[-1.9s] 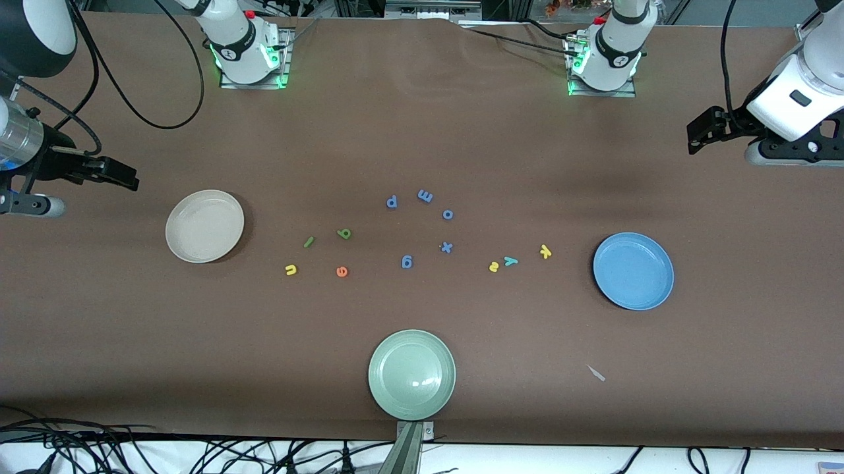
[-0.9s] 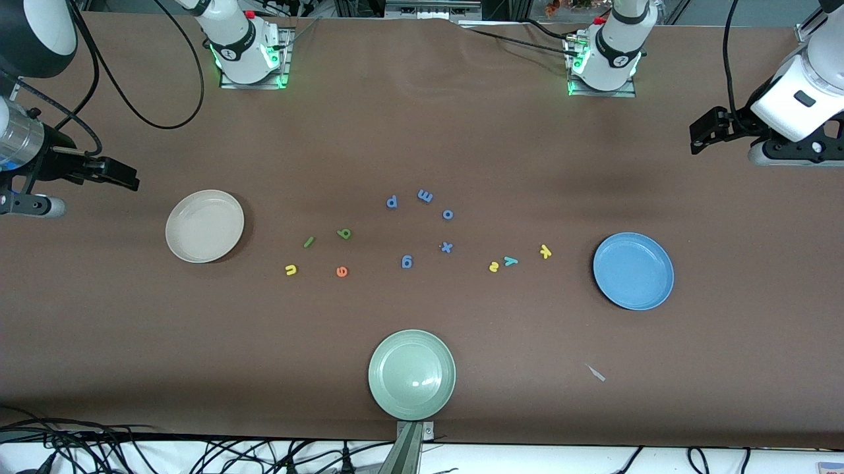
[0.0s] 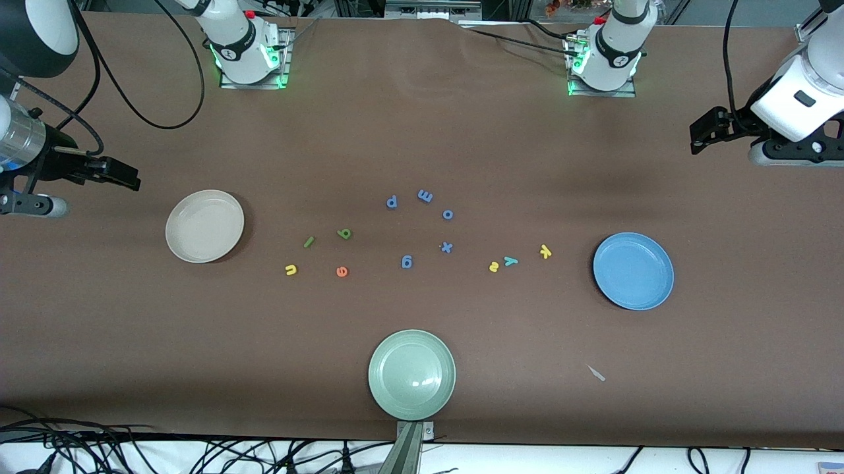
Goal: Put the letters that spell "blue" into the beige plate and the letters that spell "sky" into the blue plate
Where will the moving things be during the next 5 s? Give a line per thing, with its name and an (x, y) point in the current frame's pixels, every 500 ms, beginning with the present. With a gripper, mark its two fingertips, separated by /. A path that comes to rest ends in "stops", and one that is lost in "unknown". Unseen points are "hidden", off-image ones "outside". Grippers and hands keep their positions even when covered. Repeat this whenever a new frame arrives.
robot's left gripper: (694, 149)/(750, 149) (694, 148)/(750, 149) (694, 148)/(750, 149) (694, 148)/(749, 149) (695, 148)/(750, 149) (694, 149)/(749, 149) (696, 158)/(750, 158) (704, 161)/(758, 160) (708, 161)/(762, 159) (680, 162)/(733, 162) (611, 200)/(656, 190)

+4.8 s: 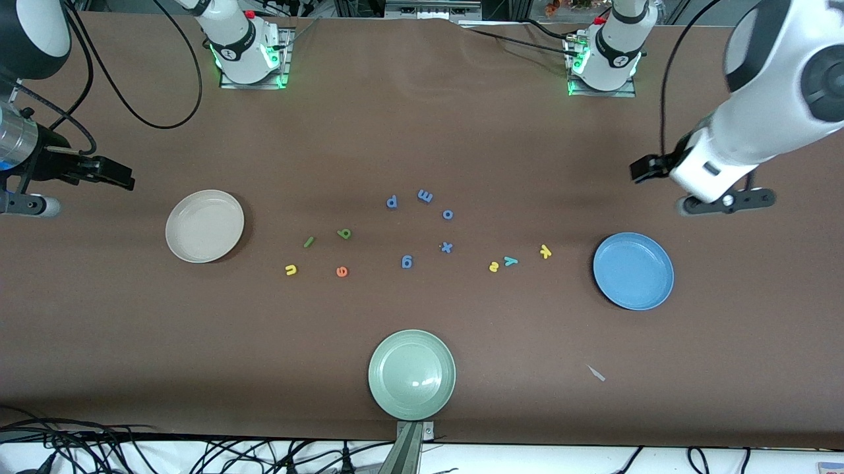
yellow letter k: (545, 252) (545, 252) (545, 252) (545, 252) hidden hidden hidden (592, 258) (603, 260) (618, 263) hidden
robot's left gripper: (639, 178)/(688, 172) (592, 226)/(632, 214) (563, 268)/(596, 255) (533, 270)/(562, 254) (532, 264)/(558, 249) (537, 259)/(558, 246) (543, 257)/(550, 252) (560, 253)/(567, 248) (626, 263)/(634, 260) (617, 266)/(633, 262) (579, 252)/(615, 250)
robot's right gripper: (82, 181)/(131, 186) (81, 181)/(130, 185) (83, 183)/(132, 188) (110, 206)/(156, 209) (183, 247)/(226, 244) (238, 272)/(276, 268) (265, 276)/(300, 272) (271, 269)/(304, 265) (282, 269)/(299, 266) stops

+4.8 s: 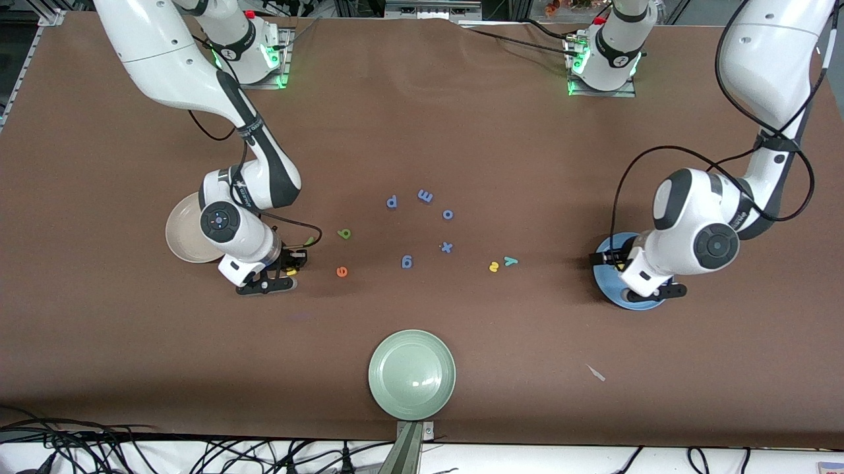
yellow letter u: (290, 270) (290, 273) (266, 265) (227, 247) (206, 237) stops
green letter l: (309, 241) (309, 241) (309, 241) (309, 241) (309, 241) (309, 241) (309, 241) (309, 241) (298, 239) (263, 232) (228, 226)
robot's left gripper: (595, 258)/(628, 254) (535, 233)/(570, 237) (492, 238)/(523, 253) (494, 238)/(521, 259) (495, 247)/(518, 268) (505, 258)/(514, 267) (516, 264)/(523, 271) (578, 264)/(584, 272) (620, 264)/(626, 273) (572, 245)/(591, 276) (500, 237)/(527, 263)
robot's right gripper: (286, 269)/(296, 268) (287, 270)/(297, 269) (261, 262)/(272, 261) (198, 244)/(209, 242) (191, 231)/(219, 229) (242, 227)/(275, 235) (285, 222)/(312, 240) (296, 226)/(320, 245) (305, 238)/(313, 243) (306, 239)/(308, 241) (235, 233)/(239, 234)

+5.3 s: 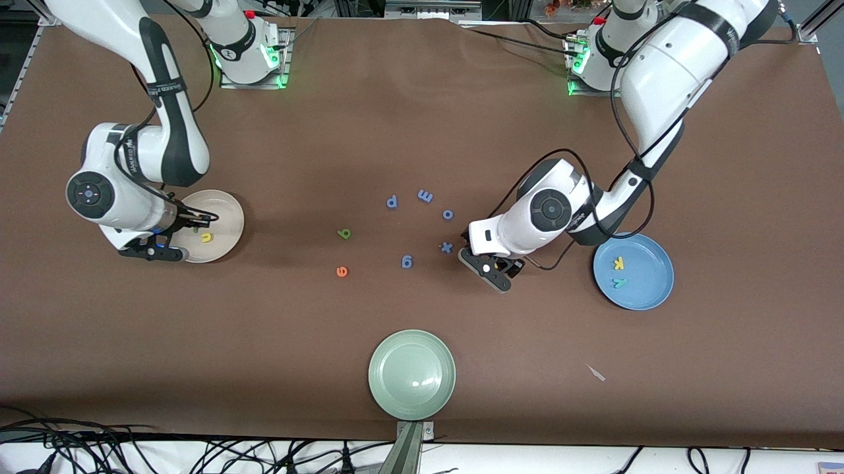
orange letter e: (342, 271) (342, 271) (342, 271) (342, 271) (342, 271) (342, 271) (342, 271) (342, 271) (342, 274) (314, 273) (279, 265)
robot's left gripper: (469, 245)/(497, 268) (479, 253)/(507, 274) (480, 253)/(505, 271) (488, 260)/(500, 269) (494, 263)/(501, 268) (565, 258)/(571, 264) (617, 258)/(623, 265) (614, 254)/(627, 272) (605, 234)/(628, 267) (607, 180)/(643, 211) (634, 154)/(688, 176)
robot's right gripper: (196, 224)/(200, 224) (194, 221)/(209, 223) (225, 231)/(260, 236) (276, 245)/(312, 250) (317, 257)/(352, 260) (325, 261)/(358, 264) (331, 263)/(352, 265) (332, 267)/(352, 269) (336, 270)/(348, 271) (335, 273)/(345, 274) (258, 268)/(269, 267)

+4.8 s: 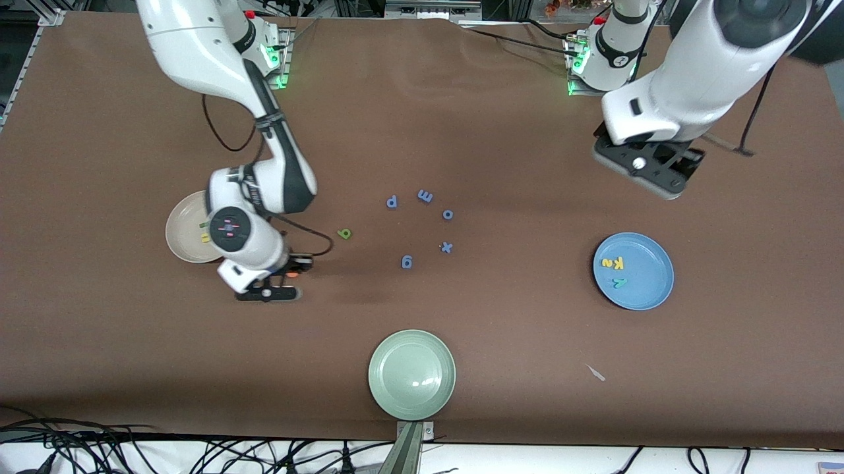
orange letter e: (291, 273) (251, 248) (216, 228) (218, 228) (219, 228) (219, 228) (219, 228) (219, 228) (219, 228) hidden hidden
robot's left gripper: (610, 152)/(657, 178) (666, 166)/(722, 180) (673, 167)/(725, 169) (678, 167)/(729, 168) (683, 167)/(735, 168) (682, 167)/(733, 167) (669, 181)/(719, 182) (659, 232)/(708, 234) (662, 261)/(712, 263) (673, 267)/(727, 269) (672, 217)/(724, 221)
robot's right gripper: (286, 270)/(297, 270) (222, 245)/(233, 243) (205, 225)/(223, 223) (234, 233)/(268, 232) (300, 234)/(333, 241) (326, 231)/(357, 242) (329, 230)/(354, 239) (336, 234)/(349, 239) (338, 236)/(350, 240) (304, 238)/(317, 240) (235, 233)/(249, 233)

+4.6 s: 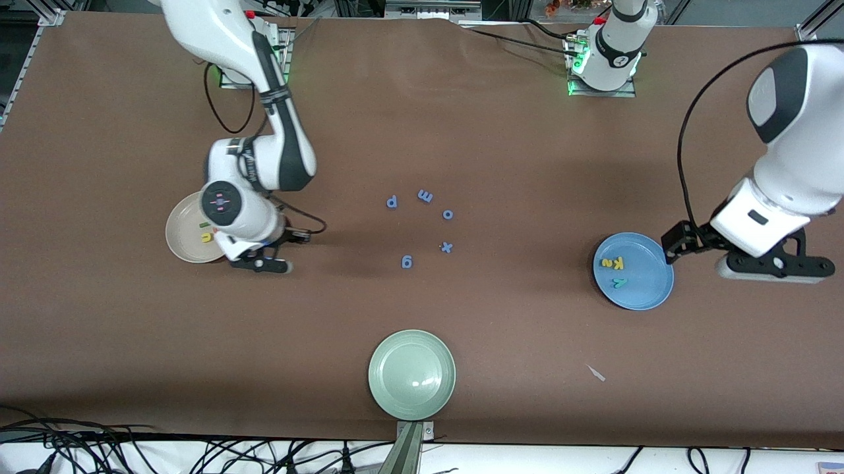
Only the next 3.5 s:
robot's left gripper: (668, 257)/(722, 260) (680, 207)/(733, 211) (678, 191)/(731, 196) (675, 187)/(728, 192) stops
robot's right gripper: (283, 238)/(297, 240) (222, 231)/(236, 231) (188, 227)/(220, 226) (198, 218)/(237, 219) (193, 208)/(237, 204) (136, 198)/(183, 192) (63, 179)/(114, 178) (76, 177)/(126, 176)

